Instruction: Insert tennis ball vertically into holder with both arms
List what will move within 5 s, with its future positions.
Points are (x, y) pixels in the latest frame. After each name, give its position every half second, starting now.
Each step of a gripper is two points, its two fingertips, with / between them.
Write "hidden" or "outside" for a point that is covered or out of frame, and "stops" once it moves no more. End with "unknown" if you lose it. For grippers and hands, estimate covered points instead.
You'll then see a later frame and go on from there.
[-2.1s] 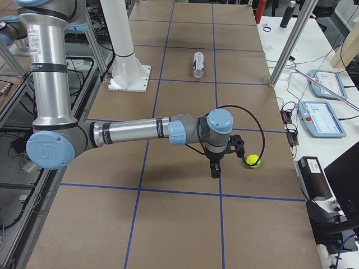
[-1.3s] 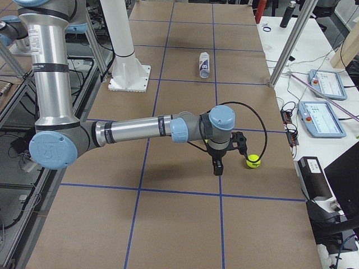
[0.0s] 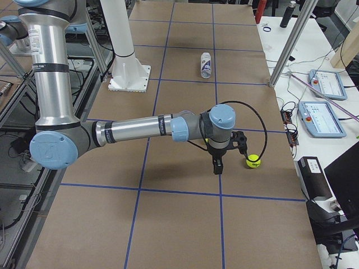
robot's left gripper: outside outside (239, 7)/(229, 12) (232, 29)/(219, 32) (219, 50)/(207, 53) (213, 61)/(201, 62) (211, 66)/(199, 68) (210, 69)/(198, 71) (211, 73)/(199, 74) stops

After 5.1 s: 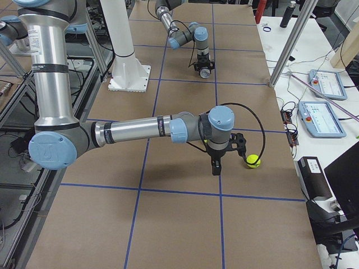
clear tennis ball can: (205, 66) (205, 62) (205, 59) (206, 57) (208, 59) (211, 62) (209, 65) (207, 68) (205, 70) stops
robot's left gripper: (209, 75)/(200, 76) (214, 67)/(204, 69) (215, 61)/(204, 64) (215, 51)/(204, 53) (221, 46)/(211, 48) (219, 52)/(209, 53) (217, 58)/(207, 60) (215, 60)/(204, 62) (214, 60)/(203, 62) (211, 63)/(200, 65) (210, 64)/(198, 65)
robot's right gripper: (213, 154)/(215, 173) (213, 154)/(215, 173) (213, 154)/(215, 172) (213, 154)/(215, 172) (213, 153)/(215, 172) (214, 153)/(216, 171) (213, 153)/(216, 171) (213, 153)/(216, 171) (213, 153)/(216, 171) (212, 153)/(214, 172) (210, 144)/(213, 162)

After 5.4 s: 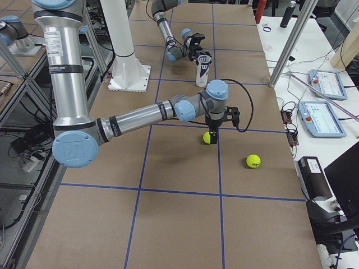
yellow tennis ball: (209, 138) (209, 138) (209, 138) (210, 134) (211, 126) (211, 103) (212, 80) (212, 58) (208, 55) (205, 54) (203, 75)
robot's right gripper: (212, 128)/(213, 143) (210, 125)/(210, 137) (208, 129)/(209, 140) (208, 136)/(209, 144) (209, 127)/(210, 134) (212, 98)/(212, 107) (212, 67)/(210, 76) (210, 51)/(208, 59) (207, 50)/(205, 57) (205, 52)/(203, 58) (205, 48)/(202, 57)

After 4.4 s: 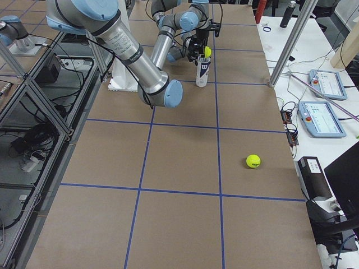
yellow tennis ball: (205, 52) (203, 73) (202, 81) stops
yellow tennis ball: (253, 161) (253, 161) (253, 161) (253, 161) (253, 161) (253, 161) (253, 161) (253, 161) (253, 151) (252, 132) (252, 113)
robot's right gripper: (205, 52)/(203, 58) (205, 48)/(202, 57) (206, 49)/(203, 58) (218, 63)/(218, 73) (241, 94)/(245, 106) (256, 135)/(263, 148) (255, 153)/(262, 165) (250, 154)/(257, 166) (250, 158)/(256, 168) (255, 142)/(259, 150) (249, 109)/(251, 118)

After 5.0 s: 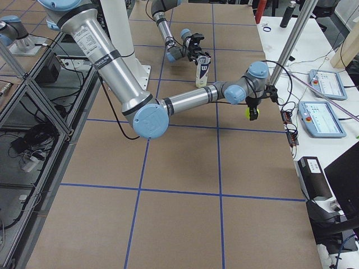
yellow tennis ball: (252, 113) (233, 89) (214, 64) (204, 59) (202, 72) stops
robot's left gripper: (209, 64)/(197, 66) (209, 64)/(197, 66) (209, 64)/(197, 66) (209, 64)/(197, 66) (209, 64)/(197, 66) (209, 64)/(197, 66) (209, 63)/(197, 65) (209, 57)/(197, 59) (216, 48)/(204, 50) (227, 36)/(217, 40) (237, 21)/(228, 25)
robot's right gripper: (248, 108)/(251, 118) (226, 74)/(225, 82) (208, 56)/(206, 63) (204, 52)/(202, 59) (204, 49)/(201, 58) (204, 48)/(201, 58) (213, 60)/(213, 70) (226, 85)/(229, 96) (236, 119)/(242, 133) (229, 150)/(236, 167) (217, 171)/(221, 190)

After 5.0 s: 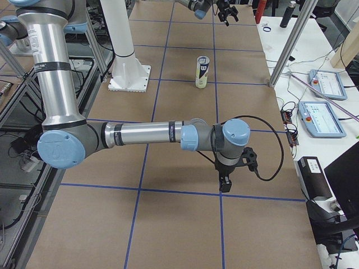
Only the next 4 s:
robot's left gripper: (237, 21)/(228, 25) outside/(231, 2) outside outside outside outside stops
robot's right gripper: (217, 171)/(221, 190) (212, 174)/(215, 195) (210, 174)/(213, 194) stops

